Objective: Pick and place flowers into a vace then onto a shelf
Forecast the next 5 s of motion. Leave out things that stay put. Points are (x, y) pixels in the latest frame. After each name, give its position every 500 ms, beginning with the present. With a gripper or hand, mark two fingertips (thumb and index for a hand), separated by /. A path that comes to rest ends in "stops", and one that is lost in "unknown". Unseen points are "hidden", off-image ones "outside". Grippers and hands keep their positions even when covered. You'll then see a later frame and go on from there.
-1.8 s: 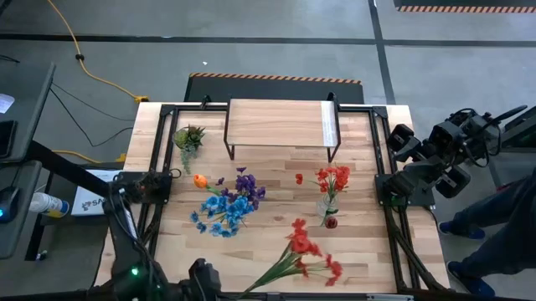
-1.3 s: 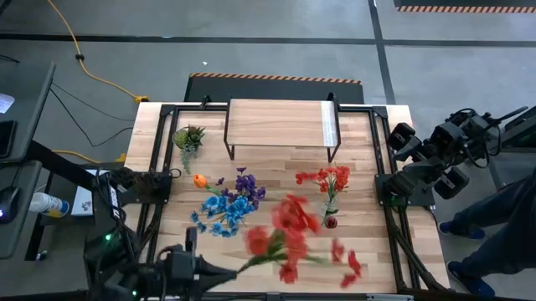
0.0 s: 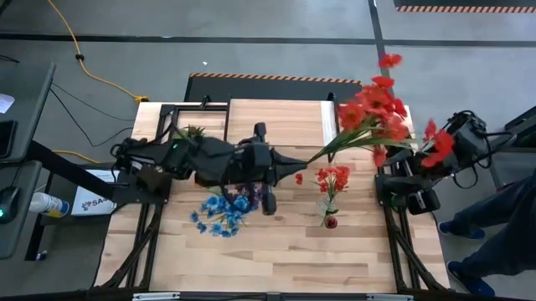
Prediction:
large red poppy bouquet: (384, 125) (395, 130) (400, 132) (400, 130) (402, 130) (401, 128) (401, 122) (399, 118) (399, 121) (410, 117) (421, 115)
robot's left gripper: (306, 163)/(306, 165) (325, 160)/(325, 162) (326, 160)/(327, 163) (325, 157)/(325, 159) (328, 160)/(328, 162) (328, 162)/(328, 164) (329, 159)/(329, 161) (330, 160)/(330, 162) (329, 159)/(329, 161) (303, 140)/(304, 142) (285, 140)/(288, 148)
robot's right gripper: (381, 180)/(376, 167) (362, 170)/(357, 154) (343, 164)/(336, 145) (341, 162)/(332, 142) (338, 156)/(331, 136) (338, 153)/(331, 134) (336, 151)/(332, 137) (341, 141)/(339, 133) (337, 140)/(337, 140) (342, 138)/(342, 138) (367, 145)/(367, 145)

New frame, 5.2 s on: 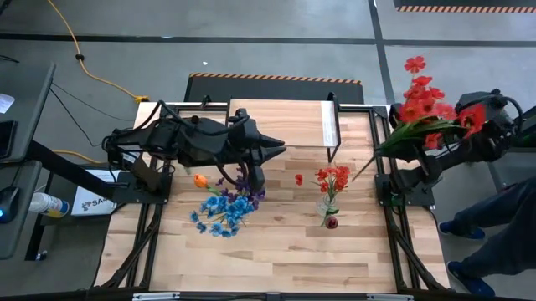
large red poppy bouquet: (423, 117) (402, 130) (412, 124) (428, 115) (433, 111) (423, 120) (412, 129) (402, 138) (387, 148) (380, 155) (377, 160)
robot's left gripper: (284, 142)/(286, 150) (275, 150)/(276, 154) (240, 163)/(240, 167) (213, 180)/(214, 184) (212, 185)/(213, 188) stops
robot's right gripper: (369, 153)/(369, 153) (371, 164)/(371, 164) (379, 155)/(379, 155) (389, 144)/(389, 144) (396, 140)/(396, 140) (388, 153)/(388, 153) (380, 162)/(380, 162) (374, 163)/(374, 163) (359, 174)/(359, 174) (350, 179)/(350, 179) (350, 180)/(350, 180)

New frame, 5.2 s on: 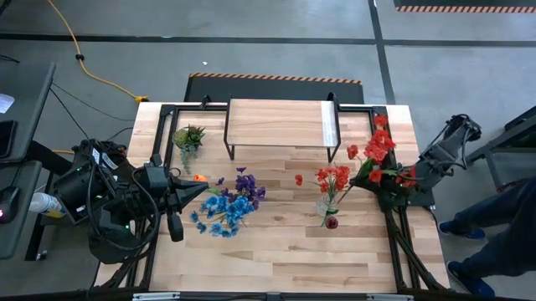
large red poppy bouquet: (376, 163) (372, 167) (368, 171) (365, 174) (361, 179) (358, 182) (355, 185) (352, 191) (350, 198) stops
human hand: outside outside outside outside outside outside outside (452, 249)/(453, 259) (450, 249)/(451, 258) (455, 252)/(458, 260) (466, 252)/(472, 260)
robot's right gripper: (348, 182)/(348, 182) (345, 185)/(345, 185) (343, 183)/(343, 183) (343, 185)/(343, 185) (339, 191)/(339, 191) (339, 193)/(340, 191) (340, 197)/(340, 194) (344, 204)/(344, 199) (349, 211)/(349, 206) (358, 210)/(358, 205) (361, 214)/(361, 209)

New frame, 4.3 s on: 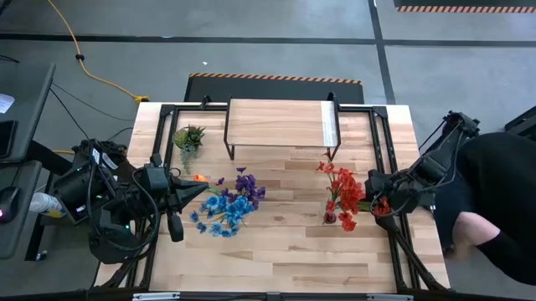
human hand: (451, 252)/(452, 259) (462, 252)/(467, 260) (473, 253)/(481, 261) outside outside outside outside outside outside outside outside
robot's left gripper: (208, 183)/(209, 187) (208, 183)/(209, 187) (208, 183)/(209, 187) (208, 183)/(209, 187) (208, 183)/(209, 187) (209, 191)/(210, 195) (188, 224)/(188, 227) (185, 247)/(185, 251) (189, 266)/(189, 269) (198, 289)/(199, 292) (206, 299)/outside
robot's right gripper: (356, 210)/(355, 205) (360, 213)/(360, 208) (363, 213)/(363, 206) (370, 215)/(369, 206) (377, 209)/(377, 201) (383, 201)/(383, 195) (382, 195)/(382, 190) (393, 161)/(390, 157) (425, 132)/(417, 128) stops

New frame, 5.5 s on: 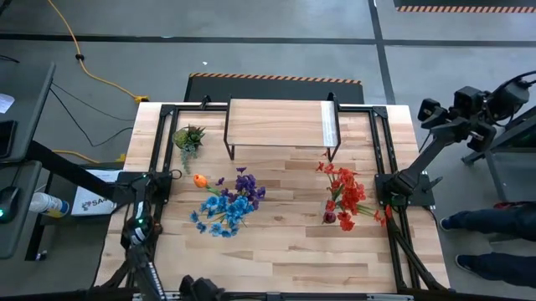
robot's left gripper: (223, 288)/(224, 289) (227, 276)/(229, 278) (230, 271)/(232, 273) (228, 269)/(231, 270) (225, 263)/(235, 268) (229, 249)/(241, 255) (234, 245)/(245, 252) (240, 240)/(251, 247) (240, 241)/(252, 249) (239, 239)/(257, 252) (237, 244)/(257, 255)
robot's right gripper: (426, 132)/(418, 127) (429, 129)/(420, 124) (429, 127)/(420, 122) (430, 128)/(421, 124) (429, 127)/(421, 123) (429, 127)/(420, 123) (429, 128)/(421, 123) (432, 128)/(423, 124) (433, 129)/(424, 125) (434, 129)/(424, 125) (439, 133)/(429, 128)

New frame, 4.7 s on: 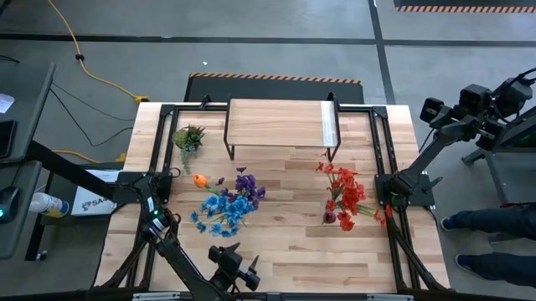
robot's left gripper: (238, 242)/(258, 255) (235, 242)/(254, 255) (244, 235)/(264, 247) (242, 234)/(262, 245) (229, 233)/(250, 241) (222, 214)/(242, 223) (227, 208)/(248, 218) (228, 200)/(249, 208) stops
robot's right gripper: (436, 131)/(426, 126) (440, 132)/(430, 127) (446, 132)/(435, 127) (464, 146)/(451, 142) (466, 147)/(452, 143) (463, 145)/(450, 141) (458, 142)/(446, 137) (457, 141)/(445, 136) (457, 141)/(445, 136) (454, 139)/(442, 134) (453, 138)/(441, 133)

